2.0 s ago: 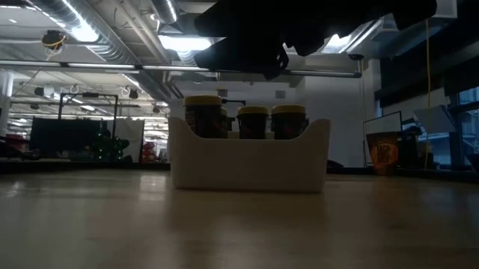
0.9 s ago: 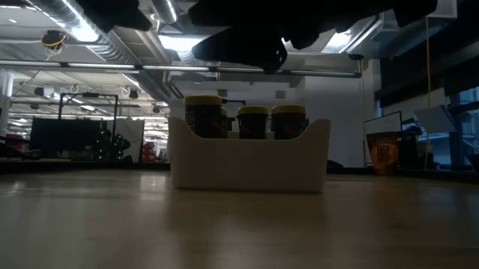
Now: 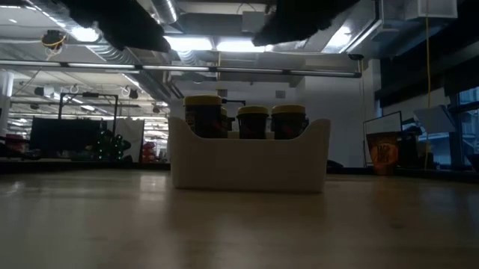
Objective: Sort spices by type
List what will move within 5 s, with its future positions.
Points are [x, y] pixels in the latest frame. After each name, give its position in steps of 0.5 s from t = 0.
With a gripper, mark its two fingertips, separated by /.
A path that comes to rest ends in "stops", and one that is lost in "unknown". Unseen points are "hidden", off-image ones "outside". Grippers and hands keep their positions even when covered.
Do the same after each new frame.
orange taco seasoning pouch: [383, 153] [383, 153] [383, 153] [383, 153] [383, 153] [383, 153] [383, 153] [379, 149] [359, 130] [340, 111] [325, 90]
robot's left gripper: [168, 47]/[162, 37] [199, 63]/[195, 57] [218, 68]/[217, 65] [215, 81]/[215, 78] [213, 86]/[212, 84] [212, 87]/[212, 85] [212, 87]/[212, 85] [212, 87]/[212, 85] [212, 87]/[212, 85] [212, 87]/[212, 85] [216, 70]/[215, 66]
robot's right gripper: [253, 46]/[265, 39] [290, 71]/[299, 64] [312, 100]/[320, 92] [328, 110]/[337, 102] [343, 104]/[352, 97] [359, 116]/[369, 109] [370, 139]/[379, 131] [379, 154]/[385, 149] [375, 152]/[375, 152] [342, 120]/[342, 120] [324, 92]/[324, 92]

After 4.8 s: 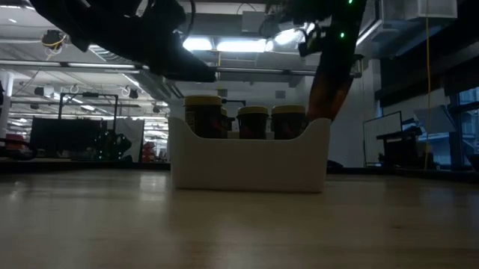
orange taco seasoning pouch: [328, 99] [322, 76] [309, 46] [295, 14] [266, 4] [304, 68] [319, 120] [323, 126] stops
robot's left gripper: [215, 79]/[214, 76] [210, 56]/[209, 50] [187, 3]/outside [179, 8]/outside [175, 13]/outside [173, 17]/outside [172, 18]/outside [173, 18]/outside [180, 9]/outside [225, 26]/outside [267, 58]/[270, 28]
robot's right gripper: [330, 100]/[330, 100] [323, 81]/[323, 81] [312, 13]/[312, 13] outside outside [320, 71]/[320, 71] [306, 107]/[305, 109] [316, 102]/[308, 109] outside/[328, 10] outside/[399, 10] [463, 9]/[436, 32]

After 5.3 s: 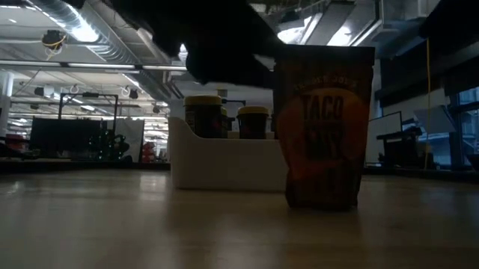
orange taco seasoning pouch: [323, 126] [323, 126] [322, 129] [322, 104] hidden hidden hidden hidden hidden hidden hidden
robot's left gripper: [278, 80]/[281, 53] [312, 118]/[329, 105] [320, 132]/[329, 129] [324, 111]/[324, 111] outside outside outside outside outside outside outside
robot's right gripper: [442, 15]/[420, 37] [424, 8]/[408, 29] [420, 6]/[405, 26] [416, 19]/[402, 34] [408, 19]/[397, 34] [402, 12]/[393, 29] [373, 26]/[372, 38] [346, 44]/[351, 50] stops

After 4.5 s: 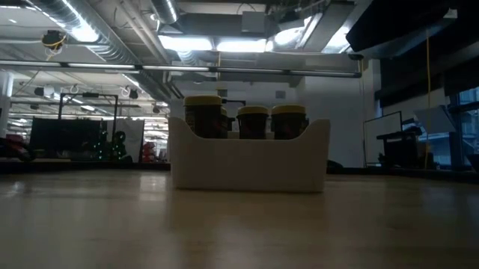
robot's left gripper: outside outside outside outside outside [112, 68]/[92, 65] [128, 72]/[110, 72] [137, 74]/[121, 77] [142, 76]/[128, 79] stops
robot's right gripper: [346, 43]/[351, 50] [346, 43]/[352, 51] [348, 45]/[353, 52] [347, 49]/[350, 57] outside/[432, 30] outside outside outside outside outside outside

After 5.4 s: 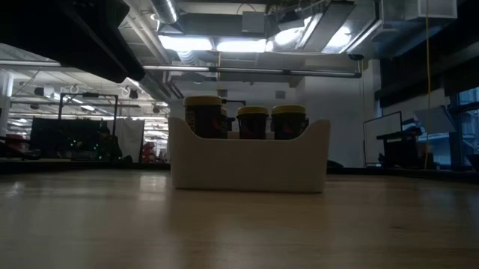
glass spice jar with dark contents: hidden hidden hidden hidden hidden [430, 84] [366, 76] [338, 66] [309, 55] [292, 45] [284, 35]
robot's left gripper: [142, 76]/[128, 79] [142, 76]/[127, 79] [144, 77]/[129, 80] [144, 77]/[130, 80] [159, 49]/[143, 46] [222, 122]/[216, 122] [268, 101]/[271, 95] [269, 103]/[269, 103] [265, 112]/[265, 112] [265, 112]/[265, 112] [175, 45]/[175, 44]
robot's right gripper: outside outside outside outside outside [456, 73]/[422, 88] [371, 83]/[354, 96] [335, 76]/[328, 89] [296, 60]/[296, 74] [275, 51]/[279, 66] [281, 24]/[282, 41]

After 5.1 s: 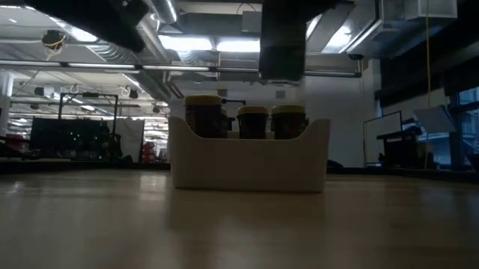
glass spice jar with dark contents: [283, 33] [262, 69] [248, 103] [242, 125] hidden hidden hidden hidden hidden hidden hidden
robot's left gripper: [149, 50]/[148, 49] [119, 84]/[118, 84] [132, 98]/[132, 98] [170, 100]/[170, 100] stops
robot's right gripper: [277, 23]/[279, 37] [258, 68]/[262, 68] [244, 91]/[248, 91] [237, 117]/[241, 117] [234, 131]/[238, 131] [234, 145]/[238, 144] [235, 146]/[240, 144] [248, 106]/[253, 106] [285, 60]/[282, 70] [346, 26]/[338, 48] [409, 0]/[388, 30]

